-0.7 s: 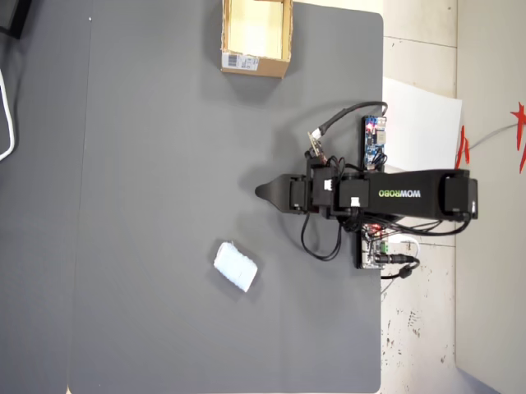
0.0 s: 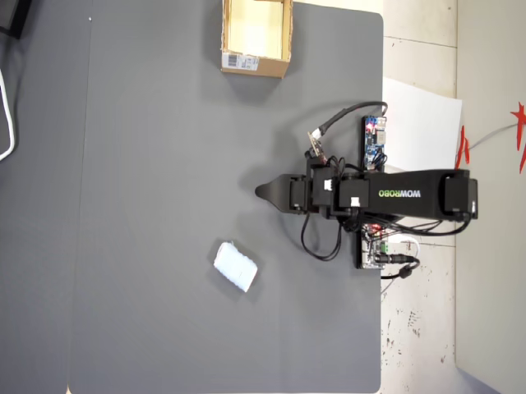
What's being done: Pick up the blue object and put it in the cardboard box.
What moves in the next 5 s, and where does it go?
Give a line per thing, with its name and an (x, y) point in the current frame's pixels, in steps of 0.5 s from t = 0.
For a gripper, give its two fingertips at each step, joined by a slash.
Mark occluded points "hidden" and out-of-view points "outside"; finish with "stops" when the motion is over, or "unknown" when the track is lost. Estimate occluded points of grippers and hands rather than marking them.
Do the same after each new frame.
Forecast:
black robot gripper: (256, 191)/(261, 192) (256, 191)/(261, 192) (256, 191)/(261, 192) (256, 191)/(261, 192) (256, 191)/(261, 192) (256, 191)/(261, 192) (255, 191)/(261, 192) (252, 204)/(258, 204) (254, 237)/(262, 234) (247, 257)/(259, 247) (237, 272)/(253, 255)

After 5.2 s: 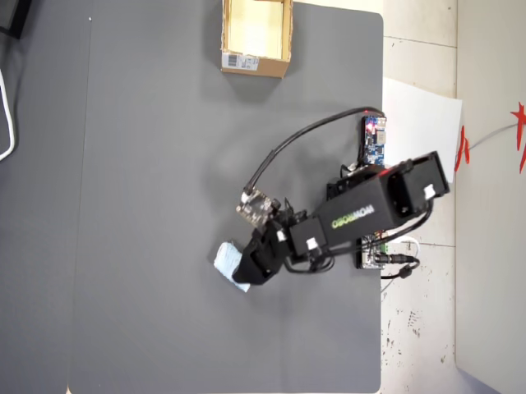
light blue sponge: (236, 267) (237, 266) (237, 263) (239, 226) (253, 134) (263, 66) (265, 29) (267, 8) (269, 9) stops
black robot gripper: (233, 278)/(251, 258) (232, 279)/(247, 261) (231, 277)/(243, 261) (232, 234)/(245, 226) (248, 127)/(257, 134) (259, 53)/(264, 70) (261, 20)/(264, 43) (260, 24)/(262, 47) (253, 85)/(257, 99) (247, 145)/(252, 151) (244, 183)/(251, 183)

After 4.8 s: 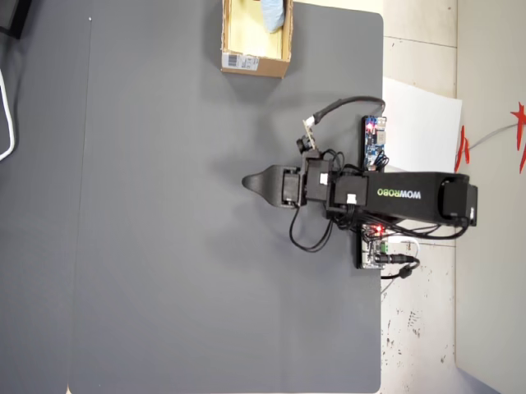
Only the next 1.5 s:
black robot gripper: (242, 181)/(249, 182) (247, 184)/(254, 185) (253, 187)/(259, 188) (256, 189)/(261, 190)

